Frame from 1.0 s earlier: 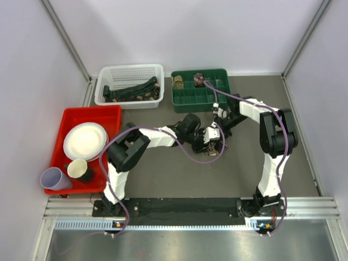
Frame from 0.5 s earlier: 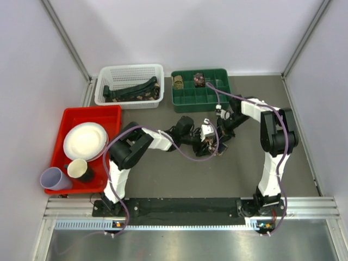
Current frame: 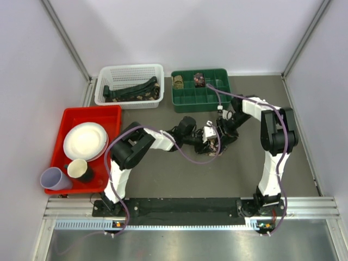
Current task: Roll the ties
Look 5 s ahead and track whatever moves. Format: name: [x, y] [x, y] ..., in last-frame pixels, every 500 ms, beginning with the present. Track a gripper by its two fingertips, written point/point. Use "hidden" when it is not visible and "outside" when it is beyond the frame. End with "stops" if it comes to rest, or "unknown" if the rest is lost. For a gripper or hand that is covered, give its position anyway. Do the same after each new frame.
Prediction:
rolled brown floral tie: [215, 147] [213, 148] [213, 148] [214, 141] [216, 123] [218, 104] [220, 86] [210, 98] [201, 111] [200, 114] [199, 118]
robot's left gripper: [212, 145]/[213, 151] [210, 145]/[211, 152] [210, 146]/[211, 152] [210, 146]/[211, 152] [208, 141]/[210, 156] [187, 128]/[194, 141] [169, 124]/[178, 136] [169, 123]/[178, 134] [181, 101]/[187, 119] [190, 109]/[195, 128] [194, 111]/[199, 130]
robot's right gripper: [216, 145]/[221, 146] [216, 142]/[228, 148] [210, 143]/[217, 150] [211, 146]/[215, 149] [213, 146]/[213, 146] [221, 114]/[221, 114] [225, 85]/[225, 85] [220, 96]/[220, 96] [205, 113]/[205, 113] [202, 120]/[202, 120] [201, 120]/[201, 120]

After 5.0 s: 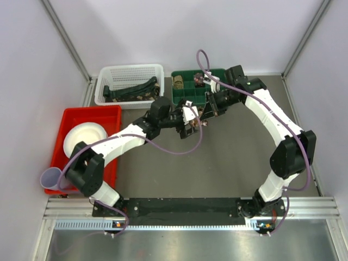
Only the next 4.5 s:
rolled brown floral tie: [199, 118] [198, 120] [198, 120] [198, 119] [206, 110] [219, 98] [223, 90] [223, 90] [223, 92] [223, 94]
robot's left gripper: [194, 112]/[198, 130] [199, 113]/[203, 129] [200, 118]/[203, 126] [200, 118]/[204, 126] [192, 110]/[202, 126] [182, 115]/[192, 130] [179, 116]/[190, 132] [179, 117]/[189, 132] [177, 117]/[187, 132] [175, 110]/[187, 121]
robot's right gripper: [201, 119]/[201, 119] [199, 122]/[200, 122] [199, 121]/[200, 120] [199, 119]/[199, 119] [209, 113]/[209, 113] [224, 94]/[224, 94] [227, 87]/[227, 87] [226, 94]/[226, 94] [222, 96]/[227, 94] [217, 80]/[234, 75]

